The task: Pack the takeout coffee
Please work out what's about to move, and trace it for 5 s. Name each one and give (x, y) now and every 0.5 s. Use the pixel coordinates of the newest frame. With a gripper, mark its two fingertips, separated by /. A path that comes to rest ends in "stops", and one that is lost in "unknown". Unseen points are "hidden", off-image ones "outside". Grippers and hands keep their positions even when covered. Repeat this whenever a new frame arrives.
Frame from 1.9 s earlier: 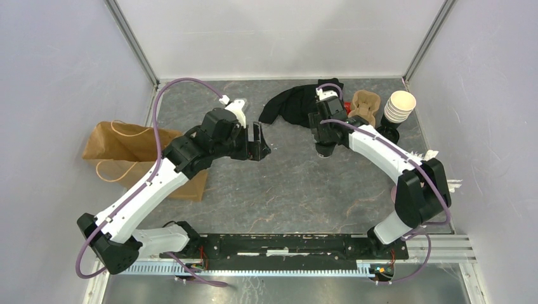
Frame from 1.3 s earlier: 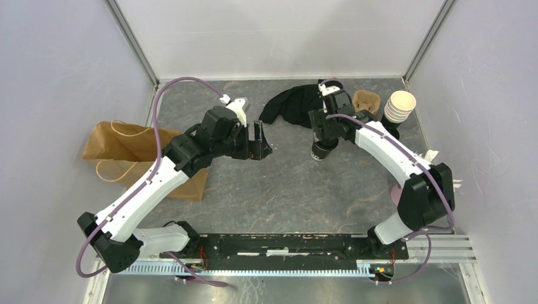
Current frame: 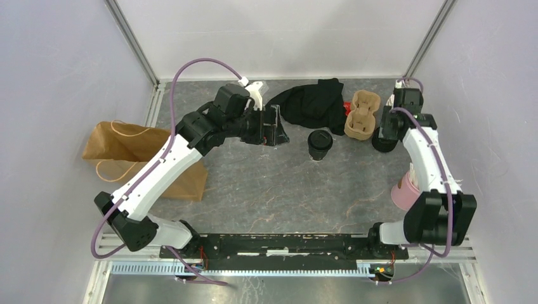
robot's right gripper: (385, 135)/(398, 136) (415, 94)/(429, 100) (413, 98)/(421, 101) (415, 100)/(420, 103) (413, 104)/(415, 105) (412, 104)/(415, 106) (412, 105)/(416, 107) (413, 102)/(417, 103) stops

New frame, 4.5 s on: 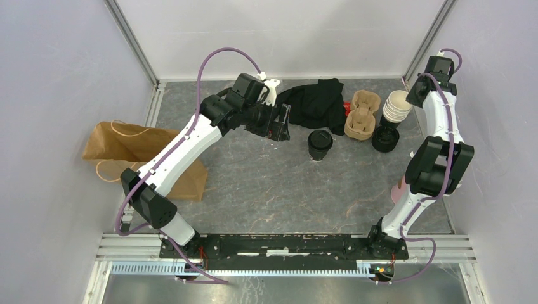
black paper cup with white inside: (398, 105) (398, 103) (398, 103) (398, 102) (398, 101) (398, 101) (398, 100) (404, 93) (404, 91) (367, 134) (340, 179)
black plastic lid: (386, 139) (386, 139) (385, 139) (386, 144) (386, 148) stops
stack of black lids: (385, 139) (385, 140) (384, 141) (385, 145) (385, 149) stops
robot's left gripper: (268, 131)/(288, 138) (268, 131)/(288, 138) (268, 131)/(288, 138) (266, 130)/(286, 137) (265, 133)/(285, 140) (264, 133)/(284, 141) (264, 134)/(284, 141) (264, 134)/(284, 141) (264, 134)/(284, 142) (265, 134)/(285, 141) (277, 147)/(296, 144)
robot's right gripper: (413, 102)/(416, 103) (415, 102)/(415, 102) (414, 101)/(414, 101) (415, 101)/(415, 101) (411, 100)/(411, 100) (412, 99)/(412, 99) (415, 98)/(415, 98) (416, 93)/(416, 93) (428, 81)/(428, 81) (381, 111)/(381, 111) (347, 181)/(347, 181)

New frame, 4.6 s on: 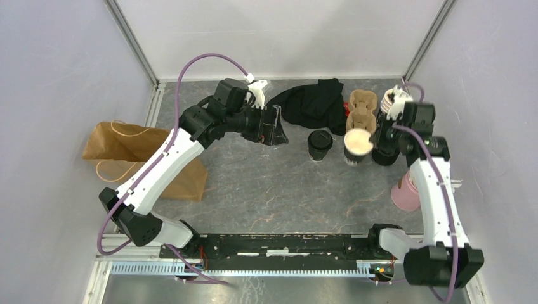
black paper cup with white inside: (357, 146) (334, 191) (325, 191) (325, 187) (326, 180) stops
robot's left gripper: (267, 135)/(287, 140) (281, 155)/(299, 150) (285, 176)/(304, 171) (279, 178)/(296, 172) (281, 179)/(300, 173) (286, 172)/(307, 170) (281, 168)/(303, 169) (284, 139)/(306, 146) (285, 132)/(306, 139) (284, 136)/(304, 142) (284, 136)/(304, 143)
robot's right gripper: (370, 139)/(370, 139) (343, 182)/(343, 182) (336, 182)/(336, 182) (335, 179)/(335, 179) (336, 168)/(336, 168) (333, 159)/(347, 156) (366, 153)/(385, 155) (370, 142)/(385, 142) (369, 147)/(378, 147) (372, 148)/(378, 148) (375, 149)/(376, 149)

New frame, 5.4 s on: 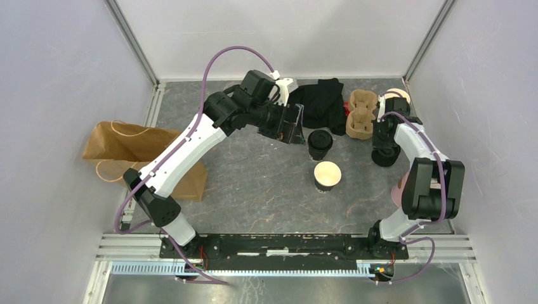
black plastic lid: (387, 152) (387, 148) (326, 111) (320, 104) (314, 97) (309, 92) (309, 93) (307, 101) (324, 144) (334, 174) (329, 172)
robot's left gripper: (284, 136)/(304, 143) (284, 136)/(304, 143) (285, 115)/(303, 117) (292, 87)/(297, 82) (299, 90)/(302, 83) (304, 92)/(308, 84) (306, 92)/(311, 86) (296, 100)/(307, 96) (317, 142)/(334, 148) (327, 164)/(344, 176) (321, 161)/(337, 174)
robot's right gripper: (376, 148)/(376, 148) (373, 142)/(373, 142) (327, 110)/(327, 110) (318, 101)/(318, 101) (309, 95)/(309, 95) (309, 93)/(309, 93) (309, 93)/(309, 93) (310, 91)/(320, 88) (362, 121)/(391, 116) (412, 114)/(449, 119) (406, 116)/(441, 121)

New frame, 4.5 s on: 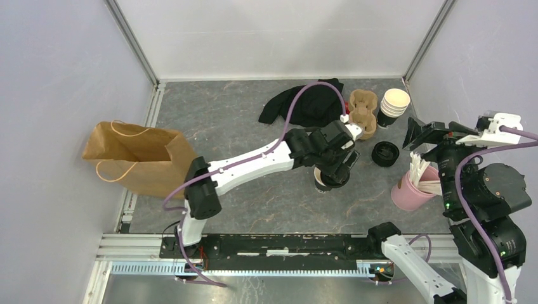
robot's left gripper: (328, 164)/(344, 176) (321, 161)/(337, 173) (321, 163)/(336, 175) (323, 164)/(338, 177) (323, 163)/(338, 176) (322, 164)/(337, 176) (321, 162)/(340, 178) (311, 159)/(329, 174) (297, 158)/(315, 160) (305, 166)/(321, 165) (302, 165)/(316, 163)
robot's right gripper: (412, 114)/(448, 119) (406, 117)/(441, 121) (405, 116)/(440, 121) (404, 117)/(439, 121) (403, 117)/(438, 121) (403, 117)/(437, 121) (402, 117)/(437, 121) (381, 130)/(413, 132) (344, 172)/(364, 174) (333, 178)/(347, 181) (329, 176)/(337, 177)

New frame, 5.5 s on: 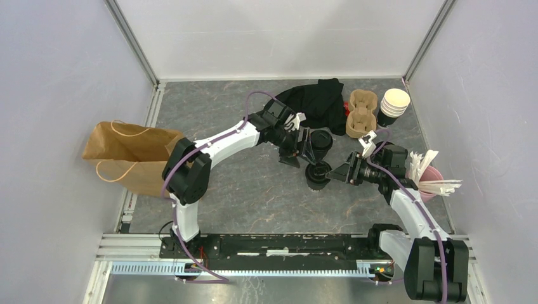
robot's left gripper: (300, 166)/(315, 163) (303, 169)/(314, 167) (303, 169)/(314, 167) (303, 169)/(314, 166) (303, 170)/(313, 168) (297, 172)/(312, 169) (291, 168)/(302, 166) (292, 172)/(300, 170) (292, 174)/(300, 172) (293, 177)/(300, 176) (293, 179)/(300, 179)
robot's right gripper: (326, 175)/(331, 176) (332, 164)/(339, 167) (332, 168)/(338, 171) (328, 169)/(330, 170) (326, 174)/(328, 174) stops

